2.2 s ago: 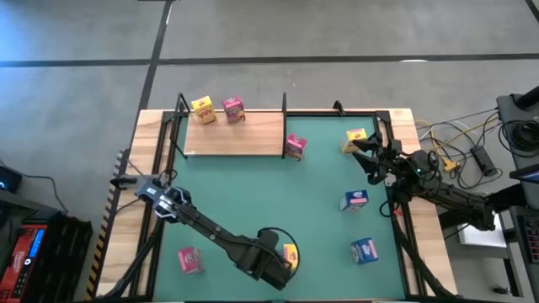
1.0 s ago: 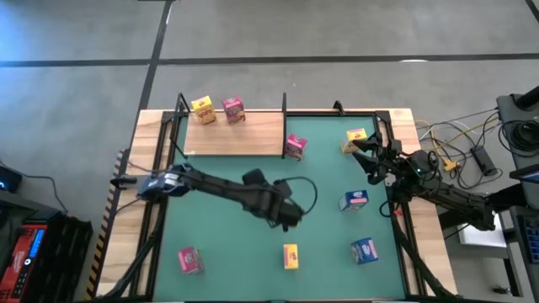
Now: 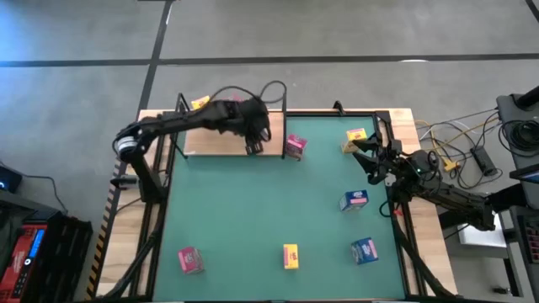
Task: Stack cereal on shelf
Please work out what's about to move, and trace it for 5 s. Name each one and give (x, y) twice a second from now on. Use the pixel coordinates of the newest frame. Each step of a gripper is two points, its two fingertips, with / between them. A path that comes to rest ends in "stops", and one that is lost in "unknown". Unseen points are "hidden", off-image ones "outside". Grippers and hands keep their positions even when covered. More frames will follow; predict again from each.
robot's left gripper: (258, 128)/(260, 136) (259, 120)/(260, 128) (259, 111)/(260, 119) (261, 108)/(261, 116) (264, 107)/(264, 116) (268, 107)/(267, 116) (267, 103)/(267, 112) (263, 100)/(263, 109) (266, 104)/(266, 112) (261, 103)/(263, 113) (256, 104)/(259, 116)

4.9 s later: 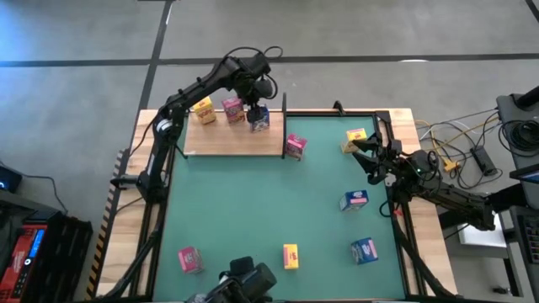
robot's left gripper: (257, 103)/(260, 116) (258, 107)/(261, 119) (261, 109)/(263, 119) (263, 110)/(264, 119) (266, 106)/(267, 115) (266, 104)/(267, 113) (264, 102)/(265, 112) (251, 97)/(253, 107) (241, 124)/(245, 135) (249, 159)/(254, 171) (250, 176)/(252, 189)

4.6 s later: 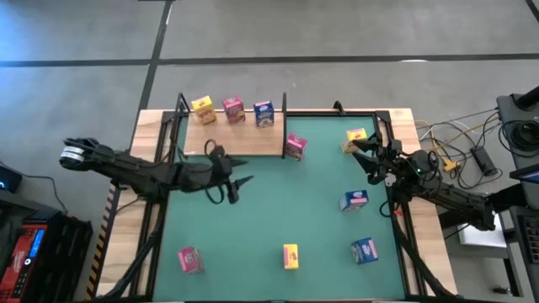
robot's left gripper: (249, 163)/(253, 176) (251, 178)/(253, 192) (251, 177)/(252, 190) (250, 176)/(251, 189) (249, 166)/(252, 178) stops
robot's right gripper: (352, 153)/(352, 142) (352, 153)/(352, 142) (350, 154)/(350, 143) (350, 154)/(350, 143) (351, 150)/(352, 140) (352, 149)/(353, 139) (352, 144)/(354, 135) (341, 142)/(345, 134) (344, 139)/(352, 131) (336, 137)/(345, 131) (314, 138)/(321, 130)

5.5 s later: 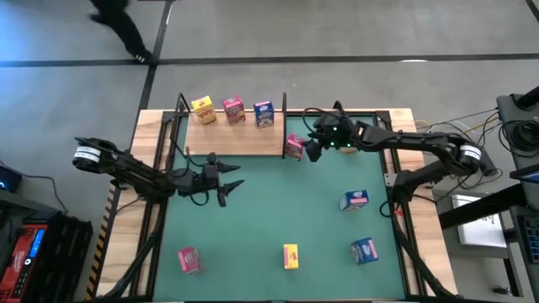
robot's right gripper: (300, 141)/(306, 133) (294, 144)/(299, 135) (295, 140)/(301, 131) (296, 141)/(300, 131) (294, 144)/(300, 132) (293, 145)/(300, 131) (295, 141)/(302, 127) (294, 144)/(301, 130) (293, 147)/(300, 133) (294, 145)/(298, 137) (304, 149)/(306, 145)

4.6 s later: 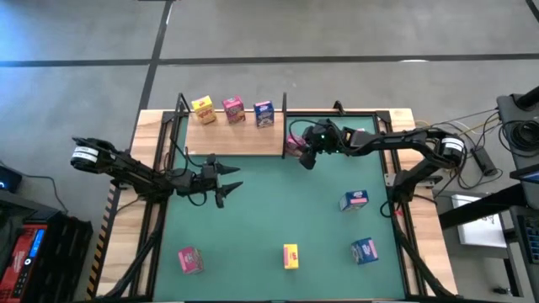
pink cereal box: (296, 146) (302, 155) (287, 167) (265, 158) (249, 143) (240, 136) (234, 133) (234, 130) stops
robot's right gripper: (295, 145)/(298, 138) (304, 153)/(306, 148) (293, 164)/(294, 159) (268, 156)/(268, 149) (251, 140)/(251, 133) (242, 133)/(242, 127) (236, 131)/(236, 123) (237, 127)/(238, 117) (234, 123)/(235, 113) (234, 118)/(235, 107) (235, 147)/(235, 136)

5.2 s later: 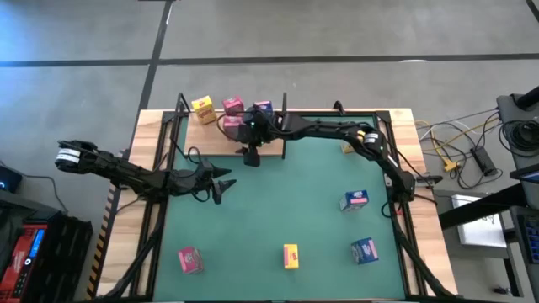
robot's right gripper: (235, 149)/(235, 138) (237, 138)/(239, 128) (234, 136)/(236, 126) (233, 140)/(235, 130) (231, 136)/(234, 126) (229, 133)/(233, 123) (238, 142)/(240, 132) (265, 169)/(267, 158) (309, 194)/(313, 186) (338, 208)/(342, 199) (347, 206)/(349, 195)

